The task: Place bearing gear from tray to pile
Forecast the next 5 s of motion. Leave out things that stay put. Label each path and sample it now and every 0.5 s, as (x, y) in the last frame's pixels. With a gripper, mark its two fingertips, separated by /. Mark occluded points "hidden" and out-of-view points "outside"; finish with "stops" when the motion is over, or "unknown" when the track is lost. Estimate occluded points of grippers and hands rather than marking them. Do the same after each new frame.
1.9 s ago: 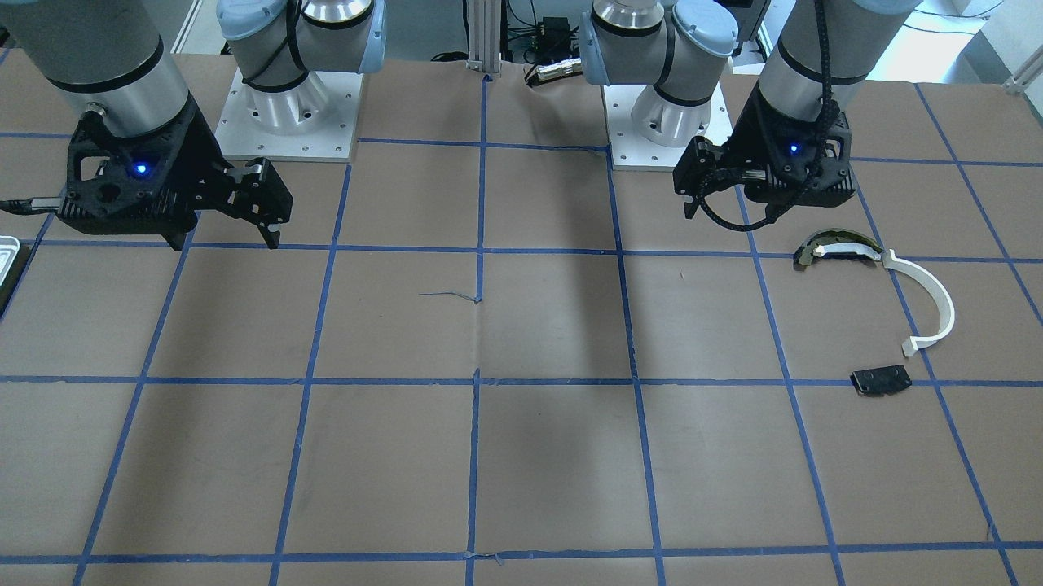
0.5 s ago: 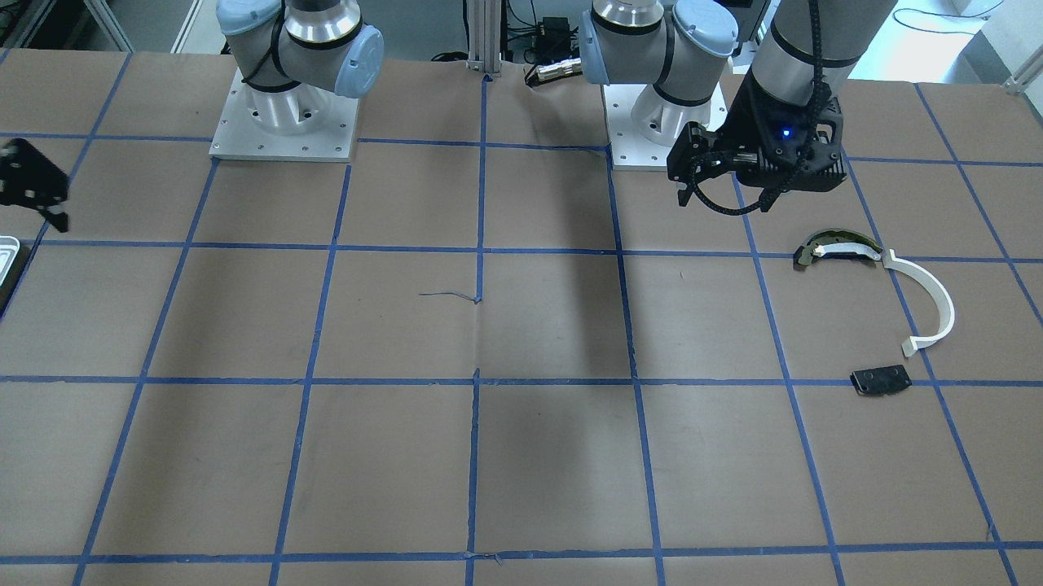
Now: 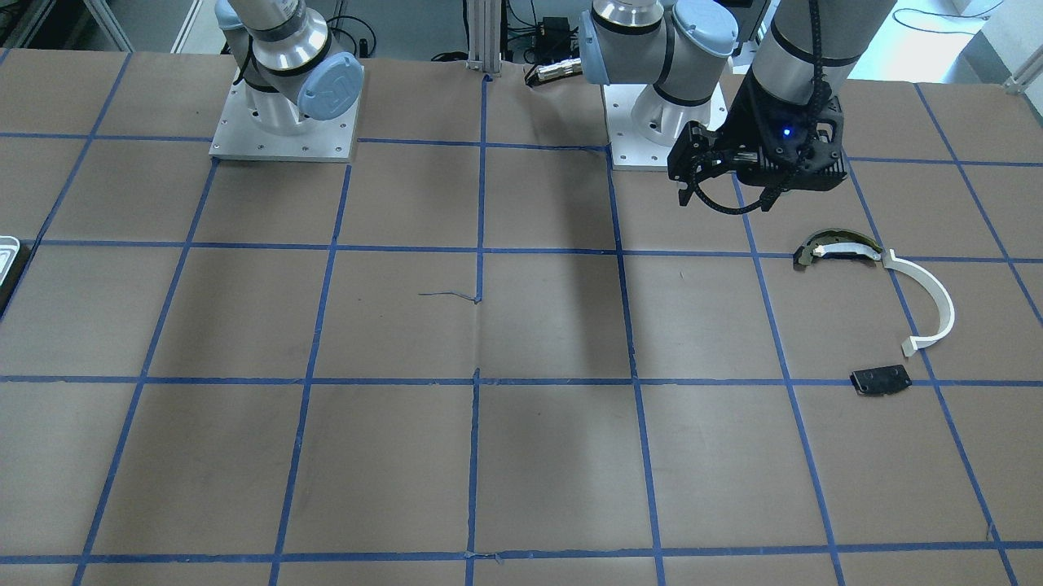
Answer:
robot's right gripper: outside outside outside outside outside outside outside outside (176, 258)/(155, 274) (396, 316)/(376, 326) (473, 345)/(454, 352)

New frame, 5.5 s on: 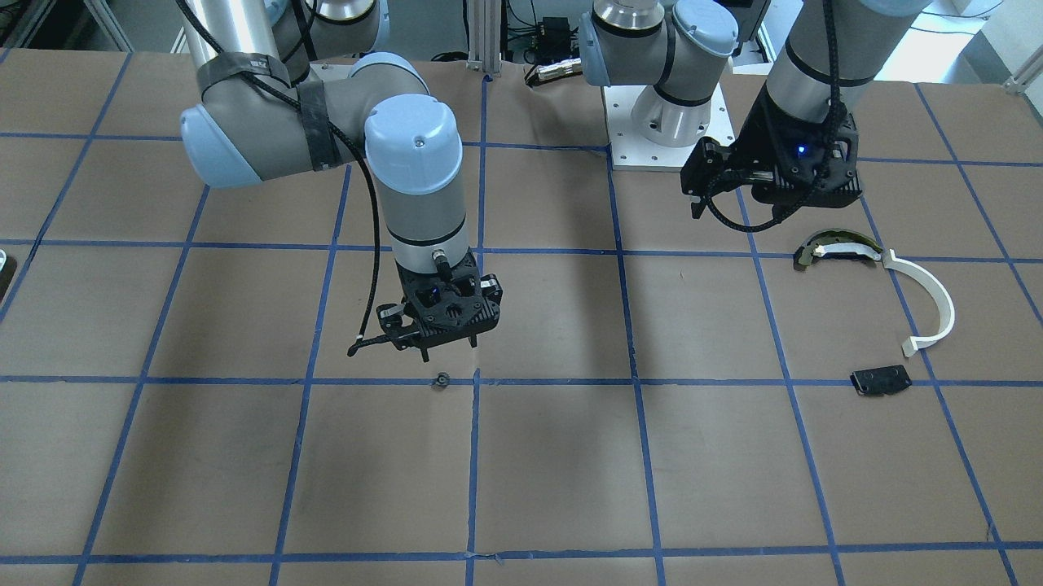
small black bearing gear: (440, 383) (460, 354) (463, 349) hidden hidden hidden hidden hidden hidden hidden hidden
robot's left gripper: (769, 220)/(696, 215) (754, 272)/(683, 269) (670, 326)/(602, 322) (571, 353)/(509, 339) (517, 362)/(461, 343) (503, 362)/(451, 340) (493, 359)/(442, 336) (484, 356)/(448, 339) (468, 351)/(461, 347) (524, 373)/(516, 369) (732, 399)/(721, 396)
robot's right gripper: (464, 340)/(420, 352) (318, 283)/(244, 317) (53, 226)/outside outside outside outside outside outside outside outside outside

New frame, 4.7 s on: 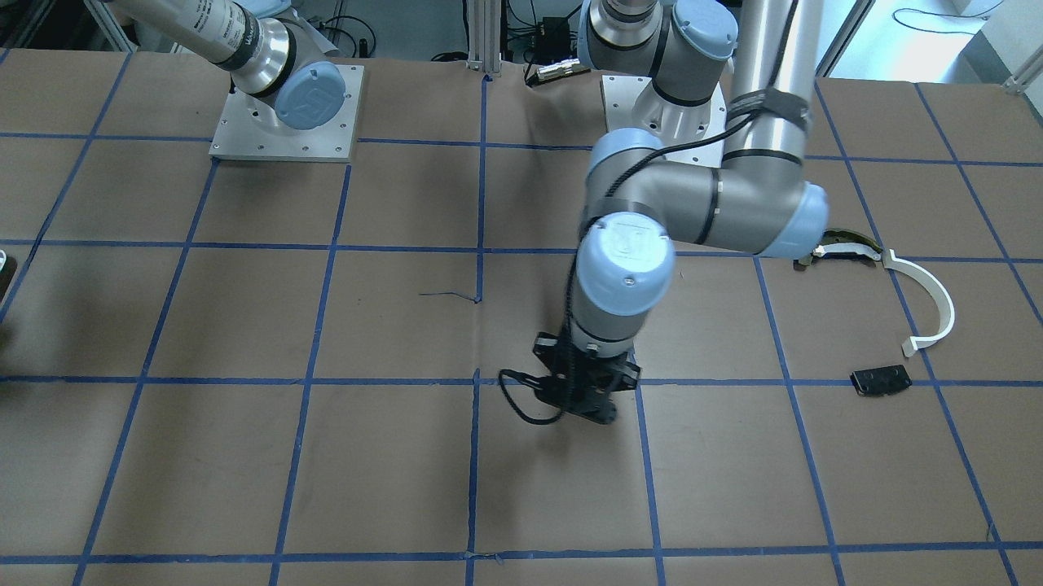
robot's left gripper: (581, 387)/(572, 383) (792, 395)/(781, 392) (912, 344)/(902, 341) (905, 321)/(896, 319) (898, 318)/(890, 316) (907, 316)/(881, 309) (923, 314)/(869, 300) (885, 335)/(826, 323) (808, 364)/(744, 353) (713, 387)/(648, 375) (603, 395)/(542, 380)
robot's right gripper: outside outside outside (27, 239)/(4, 246) (259, 257)/(238, 259) (437, 307)/(419, 307) (488, 326)/(472, 325) (495, 333)/(475, 332) (497, 327)/(432, 324) (352, 289)/(272, 284) (311, 230)/(224, 227)

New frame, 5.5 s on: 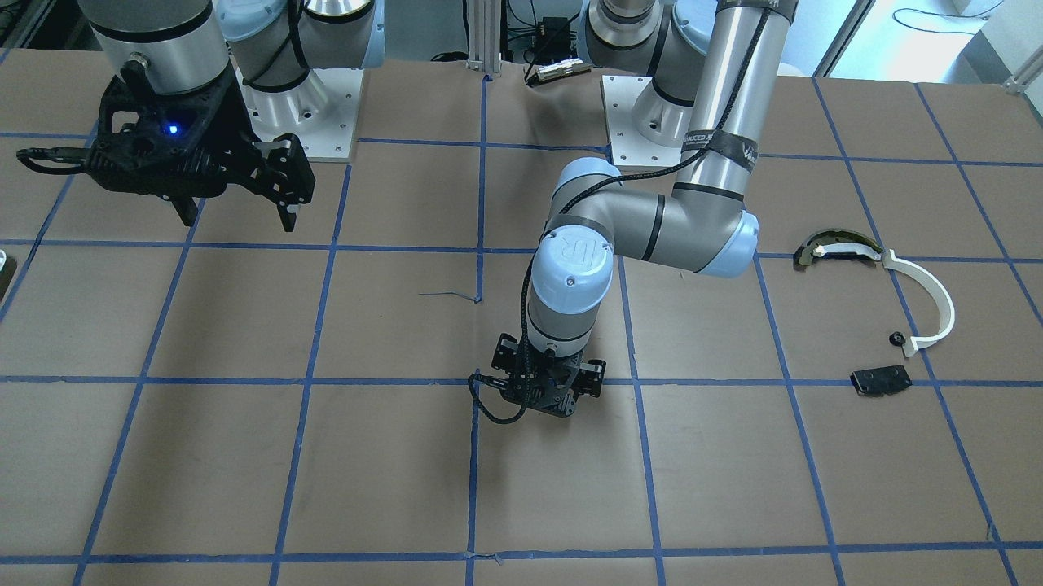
robot's left gripper: (572, 396)/(515, 379) (568, 386)/(514, 369) (567, 382)/(517, 367) (551, 378)/(528, 372) (551, 380)/(537, 376) (661, 395)/(646, 393) (827, 373)/(811, 372) (881, 333)/(867, 332) stops
robot's right gripper: (287, 225)/(197, 219) (276, 241)/(182, 235) (277, 240)/(183, 233) (282, 239)/(189, 233) stops

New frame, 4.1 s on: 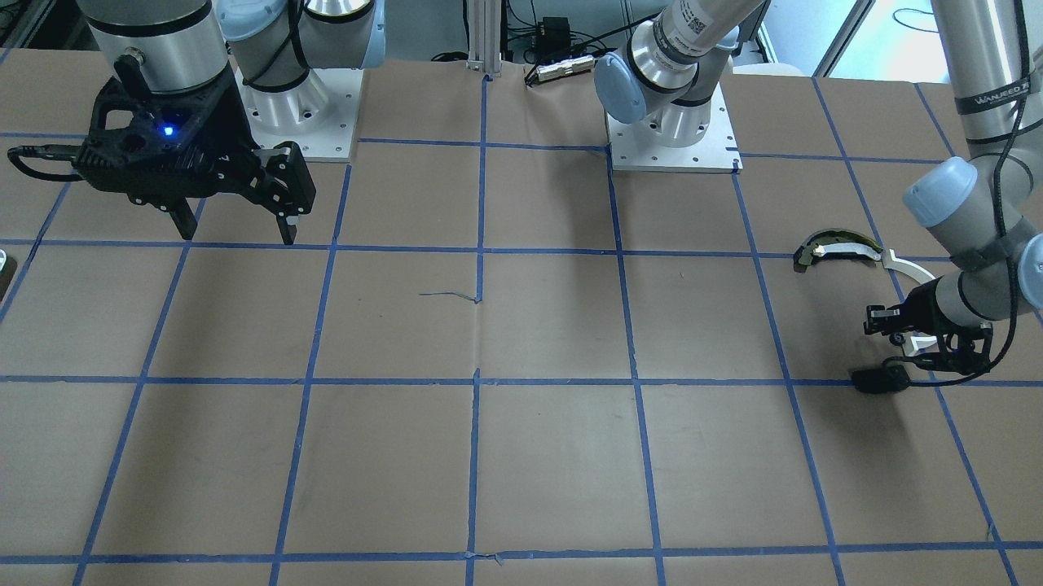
robot's left gripper: (878, 329)/(865, 329) (882, 328)/(868, 327) (890, 331)/(867, 329) (907, 325)/(853, 320) (902, 323)/(850, 317) (881, 321)/(848, 316) (896, 322)/(853, 315) (853, 331)/(784, 324) (782, 284)/(709, 271) (747, 234)/(673, 224) (755, 235)/(682, 228)

